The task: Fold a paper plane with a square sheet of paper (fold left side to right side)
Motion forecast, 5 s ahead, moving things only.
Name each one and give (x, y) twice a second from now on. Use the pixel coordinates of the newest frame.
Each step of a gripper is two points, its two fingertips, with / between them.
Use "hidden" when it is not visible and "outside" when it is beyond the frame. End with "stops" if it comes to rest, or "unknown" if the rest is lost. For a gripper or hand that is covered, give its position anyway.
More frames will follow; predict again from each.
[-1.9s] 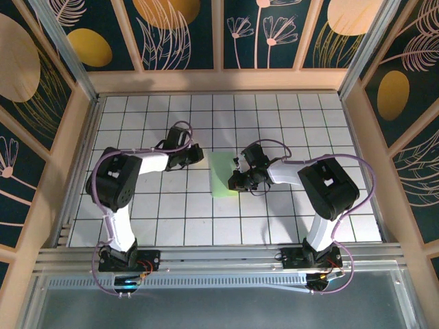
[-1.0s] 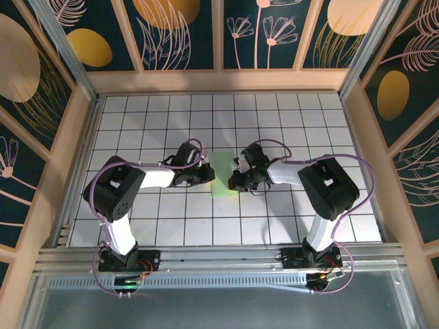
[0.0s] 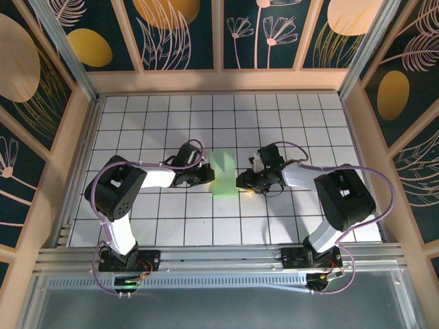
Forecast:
robot's left gripper: (214, 177)/(214, 177) (214, 177)/(214, 177) (214, 177)/(214, 177) (214, 177)/(214, 177) (212, 172)/(215, 172) (217, 177)/(226, 179) (229, 185)/(242, 193) (228, 185)/(239, 193) (233, 188)/(234, 188) (229, 182)/(229, 182) (231, 182)/(231, 182)
robot's right gripper: (237, 186)/(244, 189) (232, 188)/(237, 191) (230, 180)/(234, 182) (230, 169)/(234, 171) (232, 172)/(232, 172) (233, 173)/(233, 173) (233, 173)/(233, 173) (233, 173)/(233, 173) (234, 173)/(234, 173) (241, 156)/(245, 158) (244, 182)/(244, 182)

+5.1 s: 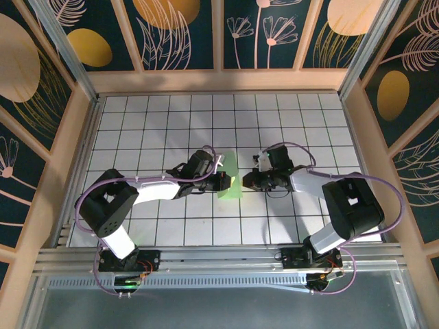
robot's left gripper: (231, 182)/(231, 182) (228, 184)/(228, 184) (223, 182)/(224, 182) (217, 180)/(217, 180) stops
robot's right gripper: (241, 184)/(242, 184) (237, 191)/(237, 191) (237, 193)/(237, 193) (237, 193)/(237, 193) (237, 193)/(237, 193) (237, 192)/(237, 192) (237, 192)/(237, 192) (234, 182)/(234, 182) (223, 180)/(223, 180) stops

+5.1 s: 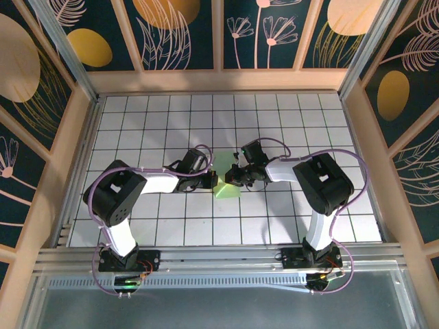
robot's left gripper: (216, 181)/(216, 181) (210, 168)/(212, 168) (221, 186)/(221, 186) (221, 189)/(221, 189) (219, 191)/(219, 191) stops
robot's right gripper: (225, 182)/(225, 182) (225, 182)/(225, 182) (225, 182)/(225, 182) (225, 182)/(225, 182) (225, 182)/(225, 182) (225, 182)/(225, 182) (225, 182)/(225, 182) (225, 181)/(225, 181) (221, 181)/(221, 181) (223, 178)/(223, 178) (233, 165)/(233, 165)

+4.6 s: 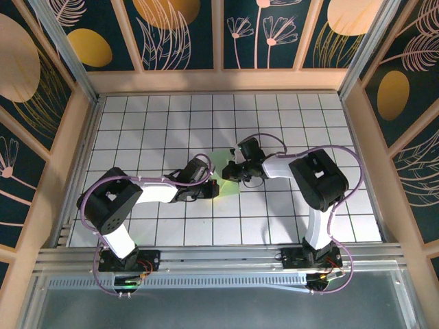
robot's right gripper: (223, 177)/(223, 177) (235, 163)/(235, 163) (231, 165)/(231, 165) (222, 177)/(222, 177) stops

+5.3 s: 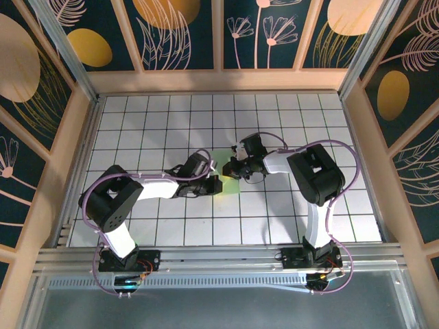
robot's left gripper: (221, 188)/(221, 188) (226, 184)/(226, 184) (225, 185)/(225, 185) (223, 188)/(223, 188) (218, 193)/(218, 193) (213, 198)/(213, 198) (203, 178)/(210, 176) (216, 172)/(222, 170) (217, 171)/(217, 171) (214, 168)/(214, 168) (213, 171)/(213, 171)
robot's right gripper: (222, 175)/(222, 175) (222, 175)/(222, 175) (222, 175)/(222, 175) (223, 175)/(223, 175) (223, 175)/(223, 175) (222, 175)/(223, 175) (227, 154)/(238, 157) (238, 164)/(250, 168) (235, 163)/(245, 166) (222, 163)/(231, 166) (218, 162)/(225, 165)

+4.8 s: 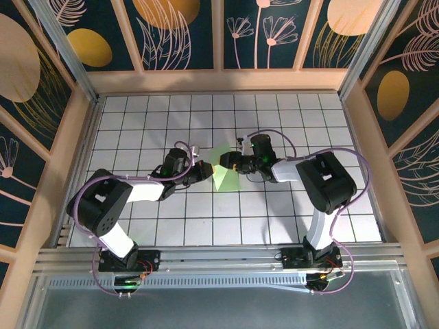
light green paper: (224, 168) (223, 170) (227, 150) (232, 129) (231, 128) (231, 130) (232, 132) (230, 136) (225, 141) (220, 147) (218, 160)
robot's left gripper: (213, 169)/(213, 169) (211, 174)/(212, 173) (197, 158)/(207, 155) (202, 146)/(210, 144) (220, 148)/(225, 146) (224, 144)/(227, 141) (226, 143)/(228, 142) (226, 145)/(226, 145) (220, 142)/(220, 142) (212, 163)/(212, 163) (212, 184)/(214, 185)
robot's right gripper: (218, 162)/(226, 165) (219, 165)/(222, 166) (224, 153)/(224, 153) (238, 124)/(238, 124) (235, 125)/(235, 126) (234, 128)/(234, 128) (234, 128)/(234, 128) (234, 130)/(237, 132) (260, 137)/(271, 140) (277, 143)/(292, 148) (281, 145)/(295, 151)

